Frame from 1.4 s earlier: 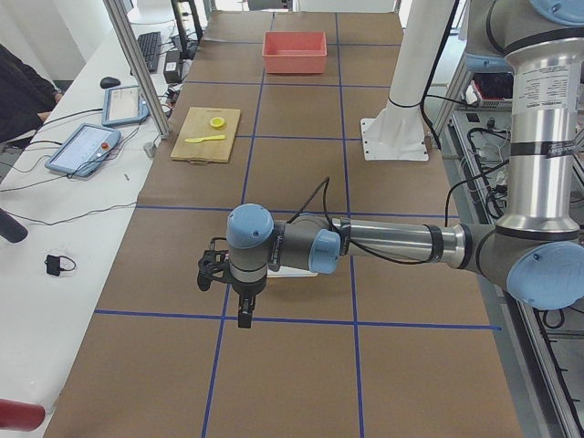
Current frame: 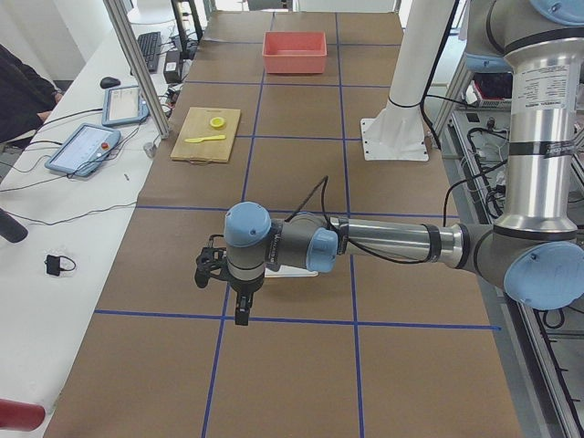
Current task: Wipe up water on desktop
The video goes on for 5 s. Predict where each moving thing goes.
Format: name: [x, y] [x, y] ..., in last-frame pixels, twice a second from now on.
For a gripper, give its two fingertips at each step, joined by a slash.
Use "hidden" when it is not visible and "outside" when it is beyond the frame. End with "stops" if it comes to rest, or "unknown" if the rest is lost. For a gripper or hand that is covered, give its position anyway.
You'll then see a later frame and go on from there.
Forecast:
robot's left gripper: [244, 319]/[249, 287] [244, 321]/[249, 288] [245, 324]/[250, 291] [245, 324]/[250, 291] [242, 319]/[247, 286] [237, 307]/[244, 274] [260, 323]/[260, 290] [288, 301]/[281, 269] [276, 274]/[270, 243] [273, 258]/[268, 229] [273, 256]/[267, 227]
robot's right gripper: [286, 10]/[289, 2] [285, 9]/[288, 1] [286, 10]/[288, 2] [286, 9]/[288, 1] [285, 8]/[287, 0] [282, 6]/outside [281, 4]/outside [281, 4]/outside [282, 5]/outside [282, 5]/outside [275, 9]/[277, 4]

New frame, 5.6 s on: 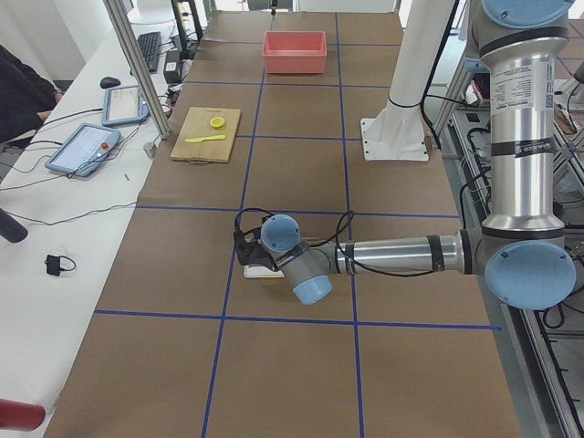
dark grey cloth: [261, 251] [261, 250] [260, 250] [260, 249] [260, 245] [260, 242] hidden hidden hidden [249, 108] [254, 105]
robot's left gripper: [273, 259]/[267, 231] [273, 258]/[268, 234] [271, 252]/[268, 240] [270, 246]/[270, 245] [275, 242]/[274, 241] [269, 231]/[268, 230] [244, 185]/[244, 184] [224, 138]/[224, 137] [227, 112]/[226, 111] [242, 99]/[242, 98] [255, 91]/[255, 90]
robot's right gripper: [274, 16]/[272, 11] [273, 20]/[270, 15] [272, 20]/[269, 15] [272, 20]/[268, 15] [272, 20]/[269, 15] [272, 22]/[269, 17] [273, 23]/[268, 19] [273, 28]/[264, 24] [272, 41]/[261, 37] [283, 67]/[269, 61] [293, 85]/[277, 77]

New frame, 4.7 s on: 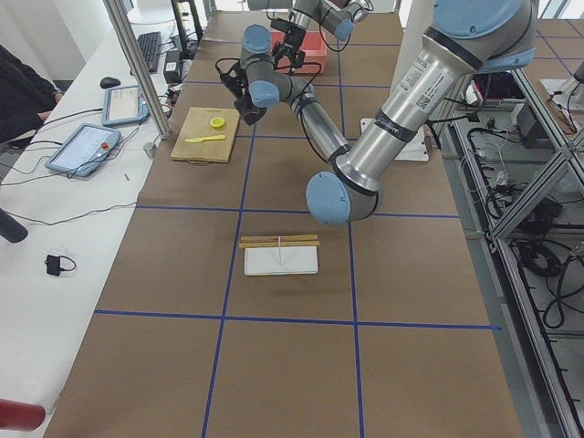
dark grey cloth: [249, 108] [258, 103] [266, 101] [272, 99] [277, 99] [281, 100] [285, 100] hidden hidden hidden hidden
robot's left gripper: [248, 95]/[247, 94] [259, 89]/[258, 88] [265, 85]/[264, 84] [274, 85]/[273, 85] [276, 85]/[275, 84] [276, 86]/[275, 85] [279, 90]/[271, 82] [280, 98]/[264, 81] [262, 108]/[250, 86] [245, 134]/[242, 110] [232, 164]/[235, 140]
robot's right gripper: [288, 77]/[273, 70] [294, 87]/[279, 79] [293, 89]/[280, 83] [292, 90]/[281, 84] [289, 90]/[283, 86] [286, 88]/[285, 88] [286, 88]/[285, 88] [284, 86]/[284, 86] [281, 72]/[281, 72] [275, 66]/[275, 66] [277, 73]/[276, 73]

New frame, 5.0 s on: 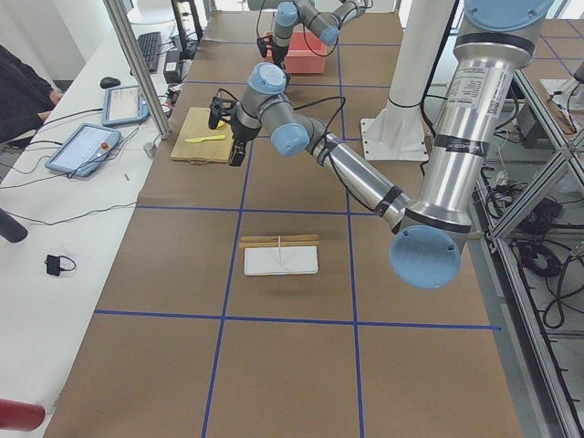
dark grey cloth: hidden hidden [294, 106] [310, 115] [326, 125] [312, 119] [298, 114] [288, 106] [279, 96] [279, 95] [291, 104]
robot's left gripper: [232, 164]/[235, 140] [229, 175]/[234, 151] [224, 183]/[228, 158] [220, 189]/[225, 164] [218, 195]/[223, 170] [217, 194]/[222, 170] [217, 194]/[221, 169] [216, 193]/[221, 169] [215, 196]/[220, 171] [215, 199]/[219, 175] [214, 201]/[218, 177]
robot's right gripper: [277, 73]/[276, 73] [291, 85]/[291, 85] [309, 100]/[309, 99] [324, 112]/[324, 112] [328, 114]/[328, 114] [315, 115]/[315, 115] [297, 108]/[297, 108] [285, 97]/[285, 97] [275, 85]/[275, 85] [277, 90]/[277, 90] [292, 104]/[292, 103]

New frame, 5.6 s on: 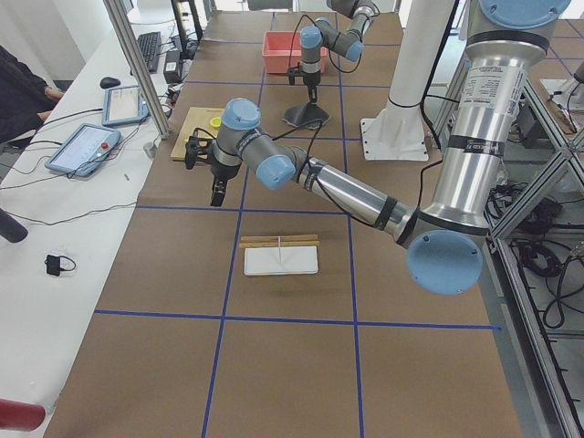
dark grey cloth: [306, 115] [291, 99] [288, 74] [287, 47] [286, 20] [291, 40] [296, 54] stops
robot's left gripper: [214, 205]/[218, 180] [220, 242]/[225, 217] [231, 290]/[239, 263] [240, 304]/[248, 275] [244, 309]/[251, 279] [246, 310]/[253, 281] [248, 312]/[254, 282] [257, 322]/[265, 292] [271, 323]/[275, 291] [269, 323]/[273, 290] [256, 331]/[262, 297]
robot's right gripper: [312, 108]/[312, 108] [295, 90]/[295, 90] [274, 60]/[274, 60] [267, 15]/[267, 14] [287, 11]/[287, 10] [294, 13]/[294, 6] [289, 9]/outside [285, 9]/[286, 1] [284, 13]/[286, 6] [283, 10]/[285, 3] [280, 6]/outside

